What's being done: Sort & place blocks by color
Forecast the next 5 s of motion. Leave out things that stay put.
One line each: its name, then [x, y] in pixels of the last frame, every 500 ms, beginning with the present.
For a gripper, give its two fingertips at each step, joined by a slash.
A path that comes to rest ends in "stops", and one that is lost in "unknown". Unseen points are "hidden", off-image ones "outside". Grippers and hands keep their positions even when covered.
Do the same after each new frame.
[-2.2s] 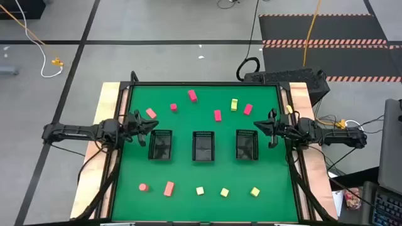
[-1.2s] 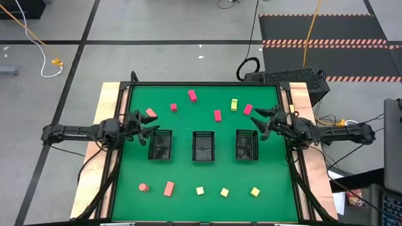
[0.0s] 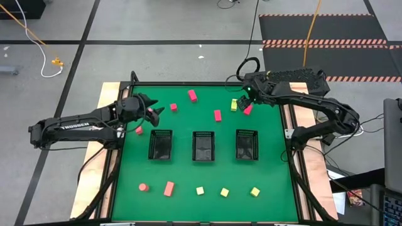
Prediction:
red rectangular block: [248, 109] [248, 109] [248, 109] [248, 109] [248, 109] [236, 112] [221, 123] [205, 144] [201, 146] stops
robot's left gripper: [159, 101]/[165, 107] [159, 97]/[166, 102] [158, 95]/[165, 101] [159, 97]/[165, 103] [159, 96]/[166, 102] [161, 98]/[167, 104] [162, 95]/[168, 101] [161, 95]/[167, 101] [161, 95]/[167, 101] [162, 95]/[168, 102] [169, 114]/[172, 123]
robot's right gripper: [243, 97]/[251, 93] [244, 100]/[253, 98] [244, 105]/[254, 104] [244, 108]/[253, 108] [246, 111]/[252, 111] [245, 111]/[249, 110] [214, 128]/[216, 124] [205, 147]/[206, 143] [200, 146]/[204, 137] [200, 171]/[199, 158] [200, 194]/[198, 181]

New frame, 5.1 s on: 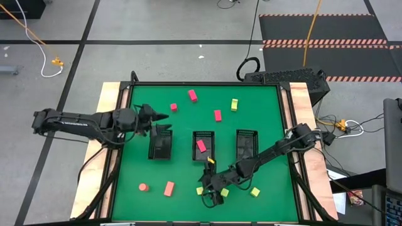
yellow cube: [200, 191] [209, 176] [218, 162] [227, 148] [233, 148] [238, 149] [244, 149] stops
robot's left gripper: [169, 117]/[172, 126] [168, 121]/[171, 130] [169, 119]/[171, 129] [169, 120]/[171, 129] [169, 121]/[171, 130] [169, 121]/[171, 130] [169, 117]/[171, 127] [168, 109]/[171, 119] stops
robot's right gripper: [200, 195]/[197, 182] [200, 197]/[198, 187] [198, 191]/[197, 185] [228, 150]/[229, 144] [245, 147]/[247, 142] [242, 146]/[248, 134] [234, 115]/[241, 106] [231, 112]/[234, 101] [232, 111]/[234, 102] [232, 113]/[233, 107] [236, 111]/[236, 110]

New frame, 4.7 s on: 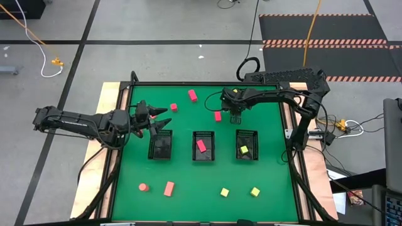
yellow cube: [224, 192] [224, 192] [224, 192] [224, 192] [224, 192] [224, 192] [224, 192] [224, 192] [224, 192] [226, 181] [235, 158]
robot's left gripper: [168, 109]/[172, 119] [168, 109]/[172, 119] [168, 109]/[172, 118] [168, 109]/[172, 118] [168, 109]/[172, 118] [169, 114]/[172, 123] [172, 121]/[175, 131] [174, 127]/[176, 137] stops
robot's right gripper: [232, 110]/[232, 109] [240, 114]/[240, 113] [249, 146]/[249, 145] [252, 151]/[253, 146] [240, 159]/[242, 151] [226, 194]/[224, 185] [227, 195]/[222, 186] [228, 201]/[220, 189] [226, 198]/[220, 189] [221, 192]/[218, 187] [245, 150]/[245, 145]

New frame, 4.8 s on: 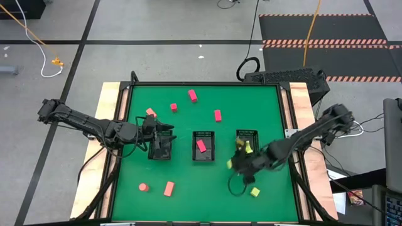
yellow cube: [231, 164] [242, 149] hidden hidden hidden [249, 139] stops
robot's left gripper: [175, 127]/[177, 137] [175, 127]/[177, 137] [175, 127]/[177, 137] [175, 127]/[176, 137] [175, 128]/[176, 137] [175, 131]/[175, 142] [175, 131]/[175, 141] [174, 135]/[174, 145] stops
robot's right gripper: [231, 166]/[230, 160] [251, 150]/[252, 145] [248, 151]/[253, 136] [240, 152]/[244, 137] [251, 179]/[254, 165] [254, 191]/[260, 179] [250, 197]/[256, 185] [250, 192]/[254, 186] [246, 168]/[248, 163] [246, 152]/[249, 147] [245, 154]/[251, 144]

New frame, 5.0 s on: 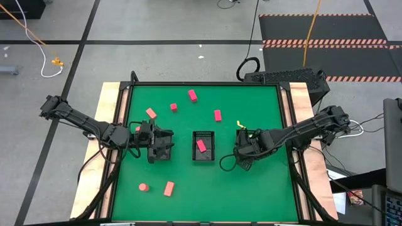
red rectangular block: [217, 116] [217, 116] [217, 116] [217, 116] [212, 114] [207, 118] [207, 118] [206, 117] [205, 117] [204, 116] [202, 114]
robot's left gripper: [174, 135]/[174, 145] [173, 130]/[174, 141] [173, 126]/[175, 136] [170, 124]/[172, 135] [170, 125]/[172, 135] [170, 128]/[171, 139] [170, 127]/[171, 137] [170, 125]/[171, 136] stops
robot's right gripper: [245, 154]/[251, 144] [221, 132]/[227, 123] [216, 118]/[221, 112] [215, 118]/[221, 113] [217, 117]/[220, 114] [216, 117]/[217, 115] [209, 118]/[210, 108] [209, 120]/[209, 111] [208, 122]/[208, 113] [206, 117]/[206, 116] [207, 110]/[207, 109]

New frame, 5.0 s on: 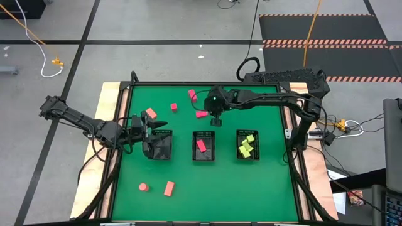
robot's left gripper: [168, 124]/[169, 134] [168, 114]/[172, 123] [173, 115]/[177, 122] [174, 115]/[178, 123] [174, 117]/[178, 125] [175, 119]/[178, 127] [175, 123]/[178, 131] stops
robot's right gripper: [207, 110]/[207, 108] [202, 111]/[204, 102] [204, 115]/[205, 107] [202, 118]/[203, 111] [204, 119]/[204, 115] [194, 118]/[198, 111] [194, 114]/[199, 109] [204, 119]/[207, 116] [215, 125]/[216, 124] [217, 126]/[220, 121] [218, 125]/[222, 118]

